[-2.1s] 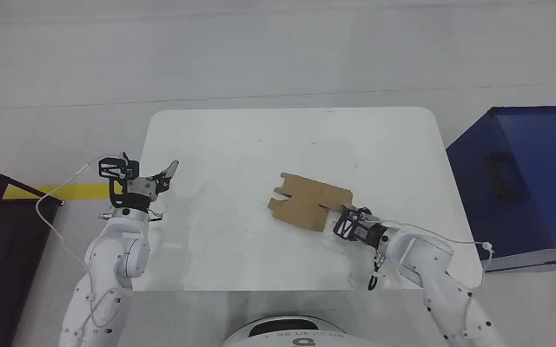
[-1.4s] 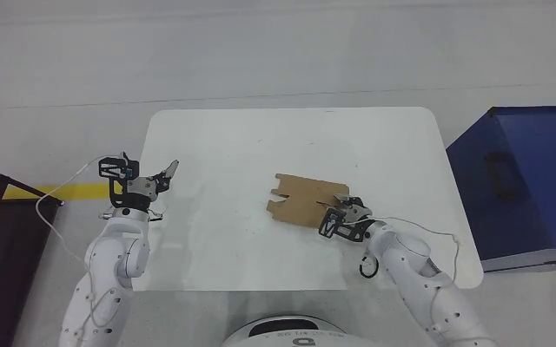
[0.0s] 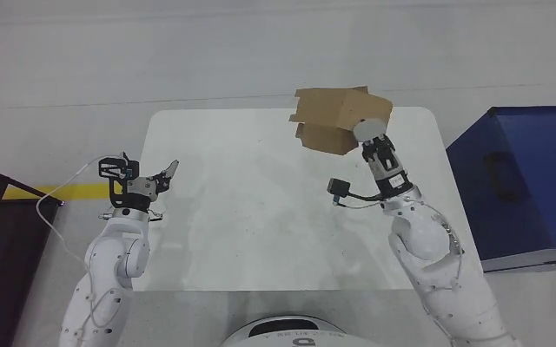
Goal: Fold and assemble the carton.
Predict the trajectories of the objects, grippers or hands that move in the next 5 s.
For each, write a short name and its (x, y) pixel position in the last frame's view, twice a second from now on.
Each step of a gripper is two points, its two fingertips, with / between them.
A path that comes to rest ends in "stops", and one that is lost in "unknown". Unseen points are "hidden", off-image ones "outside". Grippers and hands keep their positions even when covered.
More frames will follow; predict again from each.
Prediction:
brown cardboard carton: (339, 119) (340, 102) (307, 113) (293, 115) (305, 102) (307, 100) (297, 107) (307, 107) (306, 116) (314, 125) (322, 135)
robot's left gripper: (122, 155)/(180, 162) (122, 155)/(180, 162) (122, 155)/(180, 162) (122, 155)/(180, 162) (122, 155)/(180, 162) (122, 155)/(180, 162) (122, 155)/(180, 162) (122, 155)/(180, 162) (122, 155)/(180, 162) (122, 155)/(180, 162) (205, 141)/(238, 168)
robot's right gripper: (360, 120)/(360, 120) (379, 97)/(380, 97) (323, 114)/(324, 114) (318, 112)/(318, 112) (311, 107)/(311, 106) (310, 109)/(310, 109) (321, 104)/(322, 104) (343, 104)/(344, 104) (334, 113)/(334, 113) (319, 140)/(319, 140) (308, 166)/(308, 165)

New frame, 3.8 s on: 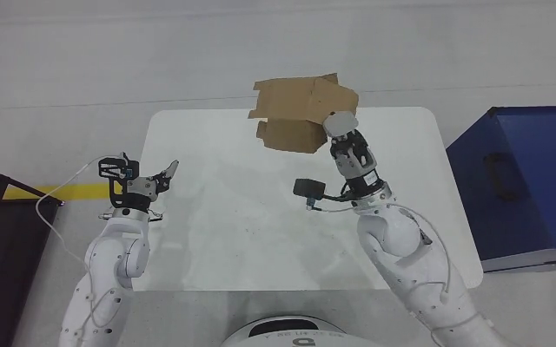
brown cardboard carton: (302, 112) (310, 121) (319, 131) (327, 141) (307, 151) (286, 161) (282, 160) (266, 175) (266, 179) (261, 172) (255, 164)
robot's left gripper: (122, 155)/(180, 162) (122, 155)/(180, 162) (167, 142)/(215, 158) (233, 156)/(248, 197) (256, 160)/(260, 184) (254, 165)/(258, 191) (259, 181)/(248, 159) (260, 184)/(238, 148) (260, 175)/(245, 149) (251, 160)/(251, 160) (231, 144)/(231, 144)
robot's right gripper: (329, 113)/(329, 113) (320, 138)/(321, 138) (311, 160)/(311, 160) (318, 163)/(318, 163) (292, 185)/(292, 185) (292, 173)/(292, 173) (290, 171)/(290, 170) (272, 191)/(272, 191) (274, 199)/(274, 199) (281, 209)/(281, 208) (300, 209)/(289, 191)

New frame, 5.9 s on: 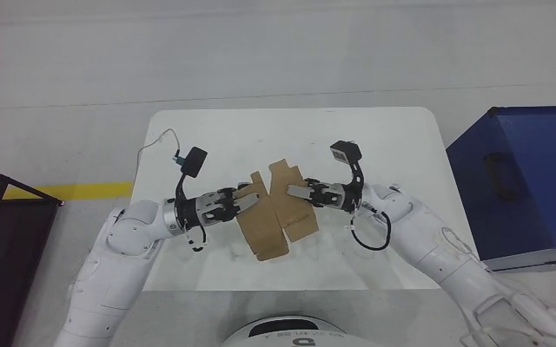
brown cardboard carton: (276, 210) (285, 202) (286, 203) (279, 210) (278, 208) (281, 205) (283, 205) (283, 205) (283, 204) (281, 195) (276, 183)
robot's left gripper: (261, 194)/(261, 195) (237, 170)/(245, 184) (224, 169)/(243, 184) (240, 160)/(248, 170) (251, 174)/(252, 175) (244, 172)/(238, 174) (247, 180)/(244, 187) (246, 182)/(244, 187) (253, 187)/(254, 192) (250, 174)/(250, 175) (244, 163)/(244, 163)
robot's right gripper: (289, 191)/(283, 185) (295, 182)/(295, 182) (294, 184)/(294, 184) (285, 192)/(285, 192) (284, 189)/(283, 189) (291, 185)/(291, 184) (293, 185)/(292, 185) (291, 185)/(290, 185) (290, 184)/(290, 184) (295, 185)/(289, 177) (301, 197)/(287, 180)

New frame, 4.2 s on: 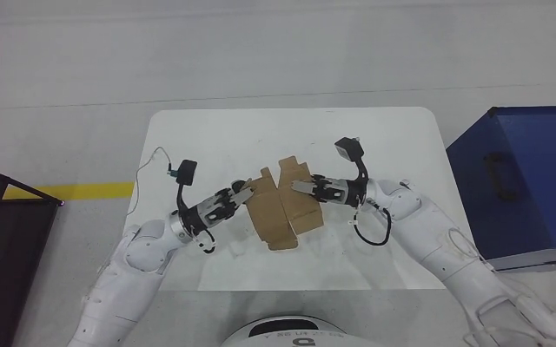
brown cardboard carton: (283, 203) (279, 190) (275, 178) (274, 175) (272, 177) (267, 194) (273, 184) (279, 179) stops
robot's left gripper: (254, 188)/(254, 188) (246, 166)/(246, 166) (242, 162)/(242, 162) (243, 162)/(243, 162) (241, 167)/(241, 168) (245, 167)/(244, 168) (214, 155)/(227, 168) (239, 168)/(254, 211) (255, 160)/(273, 200) (237, 156)/(256, 186) (250, 169)/(265, 208)
robot's right gripper: (290, 184)/(290, 184) (303, 193)/(290, 177) (294, 193)/(286, 181) (291, 184)/(291, 184) (289, 185)/(289, 185) (283, 195)/(283, 194) (296, 182)/(296, 181) (295, 181)/(295, 181) (288, 184)/(288, 184) (293, 182)/(293, 182) (294, 177)/(294, 177)

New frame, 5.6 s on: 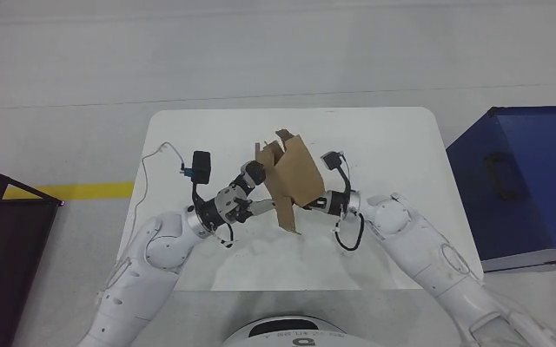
brown cardboard carton: (289, 177) (279, 173) (272, 180) (273, 185) (277, 189) (276, 200) (270, 209) (276, 215) (277, 219) (270, 229) (272, 227)
robot's left gripper: (262, 165)/(275, 205) (249, 162)/(263, 198) (223, 156)/(239, 184) (239, 156)/(246, 170) (248, 163)/(257, 183) (241, 161)/(250, 196) (239, 158)/(252, 198) (241, 158)/(261, 203) (245, 160)/(264, 200) (230, 150)/(250, 188) (258, 147)/(273, 181)
robot's right gripper: (279, 192)/(279, 192) (284, 183)/(284, 183) (290, 187)/(290, 187) (286, 194)/(286, 194) (289, 189)/(289, 189) (281, 203)/(281, 203) (274, 210)/(274, 210) (269, 214)/(269, 214) (269, 217)/(269, 217) (268, 218)/(268, 218) (264, 238)/(264, 238)

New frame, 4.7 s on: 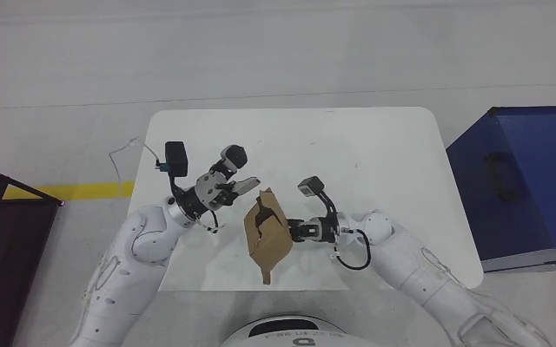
brown cardboard carton: (268, 233) (275, 223) (283, 214) (277, 197) (268, 179) (292, 175) (301, 173) (299, 174) (297, 177) (295, 180) (283, 155)
robot's left gripper: (241, 148)/(259, 183) (256, 141)/(270, 173) (235, 134)/(259, 163) (220, 137)/(247, 165) (216, 135)/(243, 160) (222, 137)/(248, 165) (235, 153)/(255, 182) (256, 160)/(264, 177) (262, 161)/(266, 168) (266, 164)/(266, 164) (250, 135)/(250, 136)
robot's right gripper: (265, 231)/(265, 231) (266, 237)/(266, 237) (277, 223)/(276, 223) (283, 176)/(283, 176) (281, 178)/(281, 178) (310, 182)/(310, 182) (318, 181)/(318, 181) (313, 184)/(313, 184) (311, 188)/(311, 187) (310, 189)/(310, 189) (356, 185)/(332, 180)

